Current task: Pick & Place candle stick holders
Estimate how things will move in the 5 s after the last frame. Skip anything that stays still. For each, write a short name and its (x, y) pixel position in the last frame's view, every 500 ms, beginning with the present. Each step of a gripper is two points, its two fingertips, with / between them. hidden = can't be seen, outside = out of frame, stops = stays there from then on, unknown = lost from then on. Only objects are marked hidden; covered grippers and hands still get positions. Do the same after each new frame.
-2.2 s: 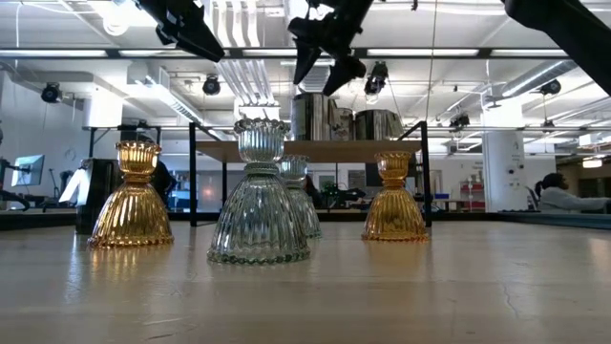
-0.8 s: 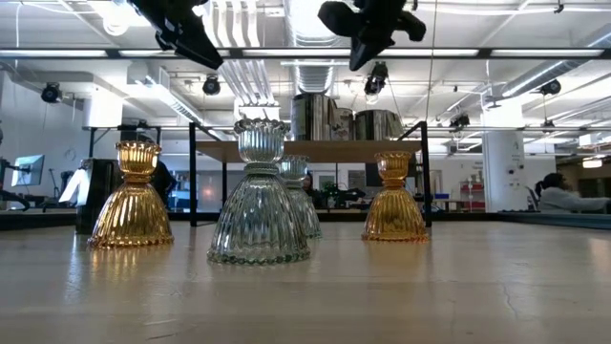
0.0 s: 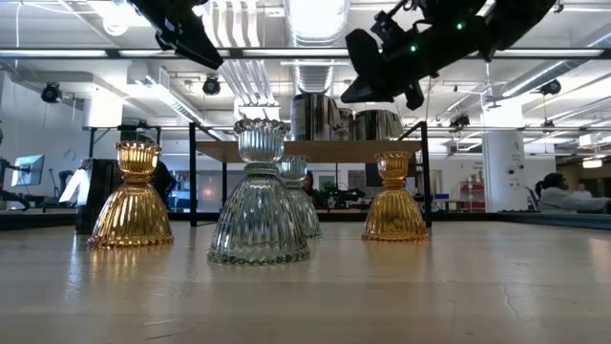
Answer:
stainless steel pitcher: (313, 118) (313, 118) (311, 118) (307, 120) (303, 122) stops
robot's right gripper: (341, 100)/(341, 100) (327, 111)/(328, 111) (317, 115)/(317, 115) (307, 115)/(308, 115) (300, 119)/(300, 119) (295, 117)/(296, 117) (290, 112)/(290, 112) (287, 120)/(288, 120) (293, 119)/(293, 119) stops

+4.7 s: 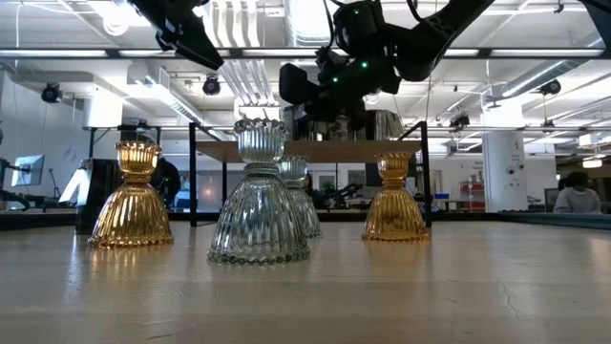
robot's left gripper: (217, 68)/(222, 64) (217, 68)/(222, 64) (217, 68)/(221, 65) (221, 64)/(225, 62) (233, 59)/(239, 53) (247, 63)/(256, 58) (256, 67)/(261, 62) (282, 108)/(285, 104) (298, 125)/(303, 123) stops
robot's right gripper: (296, 117)/(296, 117) (298, 79)/(298, 79) (412, 40)/(412, 40) (446, 16)/(446, 16) (485, 1)/(485, 2) (512, 4)/(512, 5) (528, 7)/(528, 7) stops

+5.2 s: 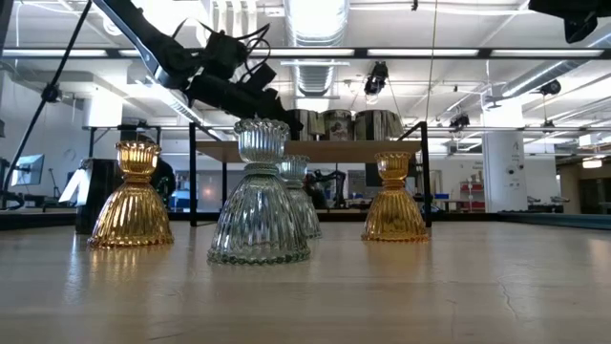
robot's left gripper: (294, 127)/(300, 126) (284, 119)/(289, 117) (202, 76)/(201, 66) (182, 70)/(185, 53) (173, 85)/(180, 65) (144, 101)/(159, 64) (159, 109)/(183, 83) (125, 142)/(163, 129) (109, 148)/(153, 140) (99, 150)/(146, 146) (93, 150)/(140, 149)

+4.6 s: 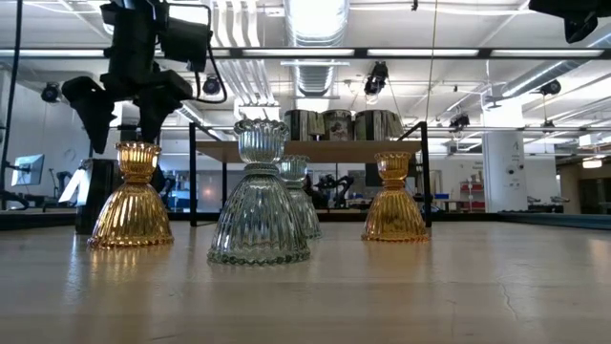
stainless steel pitcher: (102, 196) (102, 196) (102, 196) (102, 196) (100, 196) (103, 196) (101, 189) (104, 146) (141, 92) (194, 88) (216, 101)
robot's left gripper: (98, 150)/(145, 146) (96, 151)/(143, 149) (90, 159)/(138, 158) (91, 174)/(139, 172) (91, 197)/(140, 194) (86, 200)/(134, 197) (85, 199)/(130, 197) (85, 151)/(127, 150) (125, 99)/(162, 89) (185, 97)/(213, 85) (225, 113)/(245, 101)

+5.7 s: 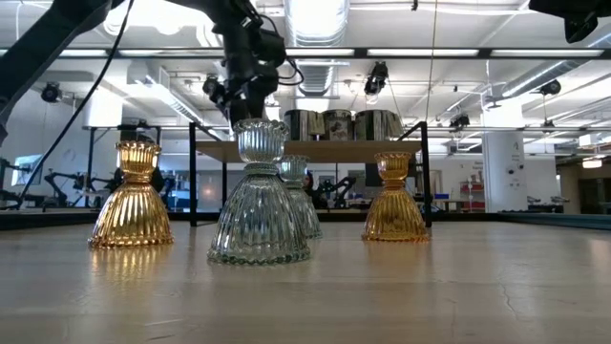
robot's left gripper: (235, 130)/(254, 122) (241, 131)/(262, 123) (247, 111)/(267, 102) (232, 60)/(253, 54) (247, 49)/(257, 40) (244, 79)/(249, 73) (237, 107)/(241, 103) (236, 111)/(238, 110) (234, 114)/(236, 113) (242, 122)/(242, 122) (242, 119)/(242, 119)

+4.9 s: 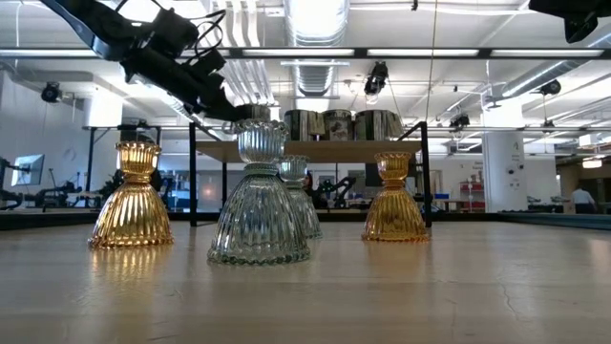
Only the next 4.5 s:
robot's left gripper: (242, 120)/(242, 120) (245, 120)/(245, 120) (252, 122)/(252, 122) (250, 106)/(251, 106) (237, 50)/(238, 49) (233, 28)/(234, 25) (176, 37)/(173, 18) (142, 48)/(129, 24) (142, 81)/(129, 54) (127, 110)/(119, 86)
robot's right gripper: (529, 5)/(529, 5) (529, 5)/(529, 5) (529, 5)/(529, 5) (529, 5)/(529, 5) (529, 5)/(529, 5) (529, 5)/(529, 5) (528, 7)/(528, 7) outside outside outside

